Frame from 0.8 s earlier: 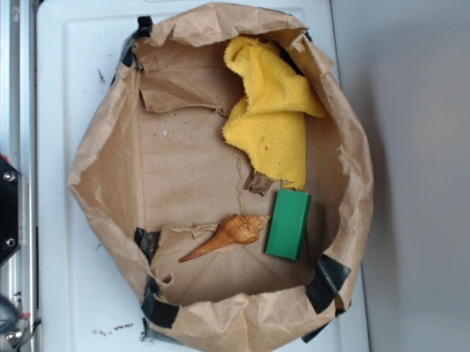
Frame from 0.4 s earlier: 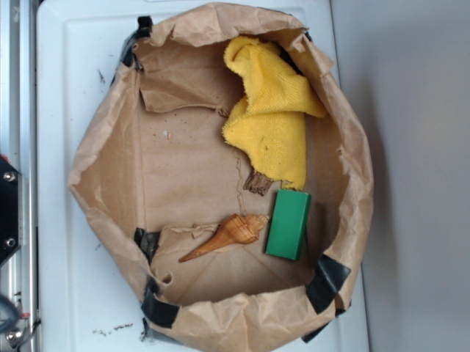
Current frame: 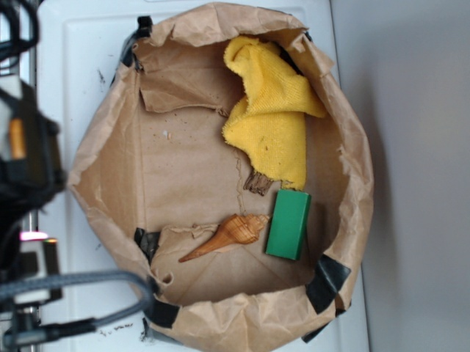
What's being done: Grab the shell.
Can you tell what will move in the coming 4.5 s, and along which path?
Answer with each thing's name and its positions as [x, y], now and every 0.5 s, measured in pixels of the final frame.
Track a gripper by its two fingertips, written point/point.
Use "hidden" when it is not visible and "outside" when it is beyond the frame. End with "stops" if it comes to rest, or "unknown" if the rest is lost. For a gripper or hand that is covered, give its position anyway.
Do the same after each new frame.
orange spiral seashell: [230, 234] [230, 234] [230, 234] [230, 234] [230, 234] [230, 234] [230, 234] [229, 217] [227, 188] [220, 151]
robot gripper: [10, 161]/[13, 236] [104, 159]/[108, 231] [149, 148]/[155, 217] [178, 151]/[184, 217] [203, 163]/[206, 222] [232, 178]/[234, 227] [234, 206]/[237, 239] [235, 198]/[238, 227] [234, 168]/[238, 198] [229, 128]/[234, 164]

